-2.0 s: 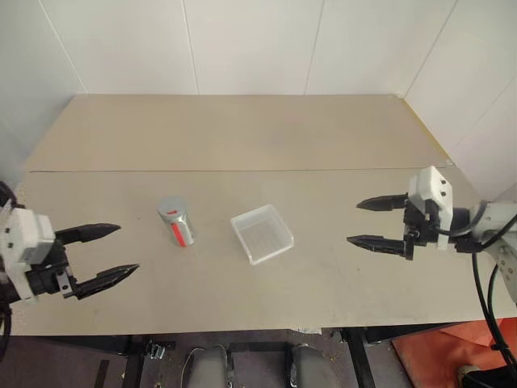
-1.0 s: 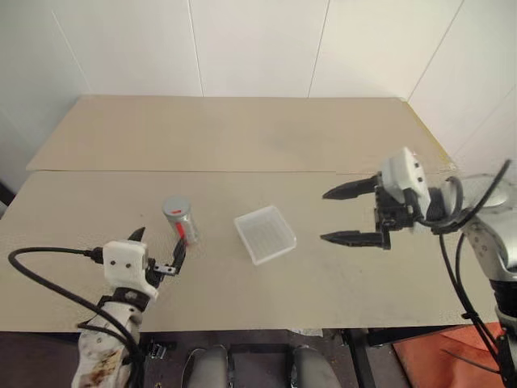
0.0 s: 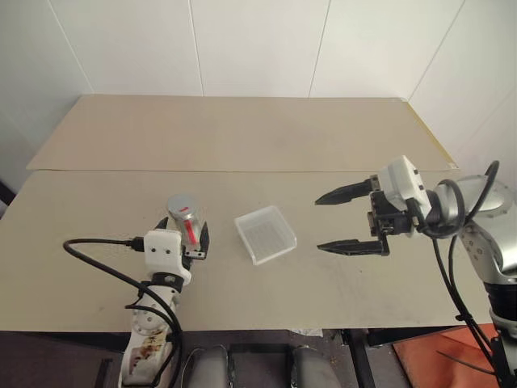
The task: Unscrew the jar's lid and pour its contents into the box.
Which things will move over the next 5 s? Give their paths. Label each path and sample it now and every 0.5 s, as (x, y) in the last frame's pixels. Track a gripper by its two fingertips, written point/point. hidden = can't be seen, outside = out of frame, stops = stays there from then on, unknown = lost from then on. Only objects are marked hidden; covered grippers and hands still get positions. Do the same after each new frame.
silver jar with red stripe: (187, 222) (187, 222) (187, 222) (184, 218) (187, 204) (208, 185) (226, 184) (225, 187) (224, 202) (223, 198) (221, 192)
gray lid with red mark: (182, 205) (182, 205) (182, 205) (179, 200) (184, 183) (205, 158) (225, 158) (222, 159) (219, 175) (215, 171) (219, 167)
left gripper: (168, 216)/(205, 221) (162, 209)/(202, 208) (166, 203)/(204, 201) (169, 204)/(194, 202) (178, 190)/(199, 193) (210, 167)/(223, 183) (226, 167)/(238, 185) (226, 169)/(239, 188) (225, 181)/(237, 206) (223, 178)/(235, 200) (222, 173)/(234, 195)
right gripper: (314, 203)/(317, 247) (315, 204)/(319, 248) (317, 200)/(320, 244) (314, 197)/(316, 241) (289, 177)/(285, 220) (233, 131)/(215, 168) (225, 137)/(204, 167) (215, 143)/(206, 167) (214, 149)/(218, 181) (221, 134)/(210, 168) (212, 138)/(188, 171)

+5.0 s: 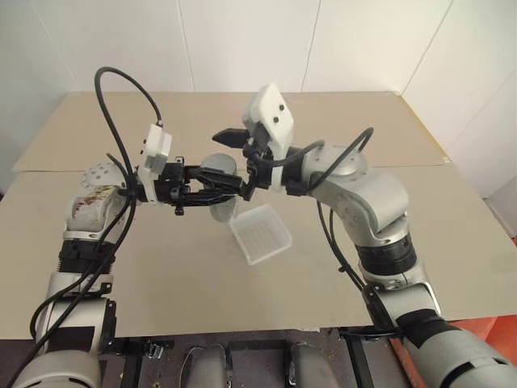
silver jar with red stripe: (221, 192) (219, 192) (216, 192) (210, 192) stops
gray lid with red mark: (219, 167) (217, 167) (214, 167) (206, 166) (203, 166) (210, 164) stops
left gripper: (222, 173)/(234, 195) (220, 173)/(232, 195) (218, 173)/(230, 195) (212, 173)/(224, 194) stops
right gripper: (212, 138)/(188, 171) (213, 141)/(190, 174) (216, 143)/(193, 177) (239, 137)/(218, 169) (255, 126)/(233, 154) (222, 125)/(198, 154) (226, 126)/(203, 155) (221, 131)/(198, 163) (216, 136)/(194, 170) (254, 129)/(232, 158) (237, 130)/(214, 161)

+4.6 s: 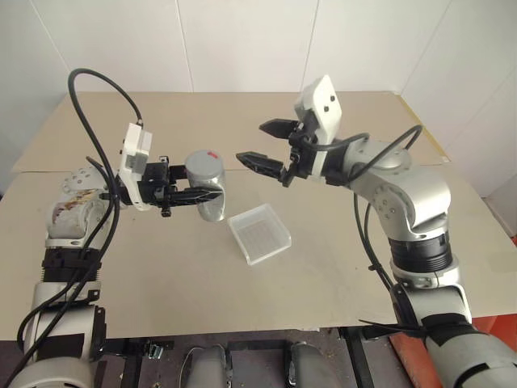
silver jar with red stripe: (208, 191) (211, 190) (213, 189) (210, 188) (209, 189) (212, 190) (213, 191) (213, 191) (211, 190) (211, 189) (217, 180)
gray lid with red mark: (204, 165) (208, 163) (210, 162) (205, 161) (205, 162) (208, 164) (210, 164) (210, 164) (213, 159) (299, 176) (333, 223)
left gripper: (210, 171)/(223, 192) (212, 170)/(225, 191) (214, 170)/(227, 191) (211, 169)/(224, 190) (211, 169)/(224, 190) (214, 171)/(226, 192) (215, 172)/(227, 194) (215, 172)/(228, 194) (213, 171)/(226, 192) (212, 172)/(226, 194) (223, 165)/(231, 189)
right gripper: (258, 127)/(236, 155) (229, 131)/(206, 163) (212, 134)/(189, 170) (233, 136)/(211, 171) (245, 135)/(223, 169) (225, 139)/(205, 176) (212, 143)/(192, 181) (210, 147)/(189, 182) (211, 146)/(196, 168) (299, 166)/(284, 179) (331, 193)/(315, 209)

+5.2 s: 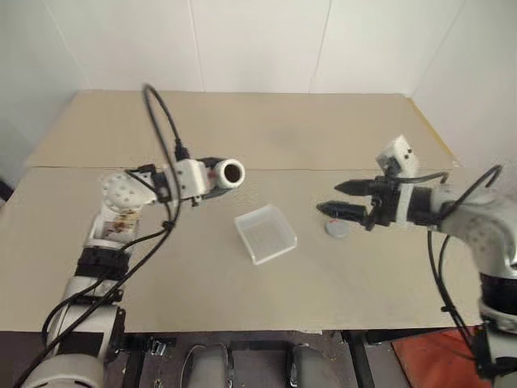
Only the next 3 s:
silver jar with red stripe: (221, 175) (267, 173) (266, 176) (208, 154) (205, 189) (204, 203) (205, 203)
left gripper: (229, 161)/(233, 187) (279, 177)/(284, 179) (277, 181)/(281, 184) (204, 138)/(225, 153) (199, 180)/(222, 193) (172, 208)/(191, 233) (137, 201)/(150, 243)
right gripper: (334, 188)/(316, 207) (313, 200)/(305, 226) (311, 187)/(302, 212) (306, 188)/(293, 213) (303, 182)/(290, 207) (315, 184)/(302, 209) (338, 196)/(325, 224)

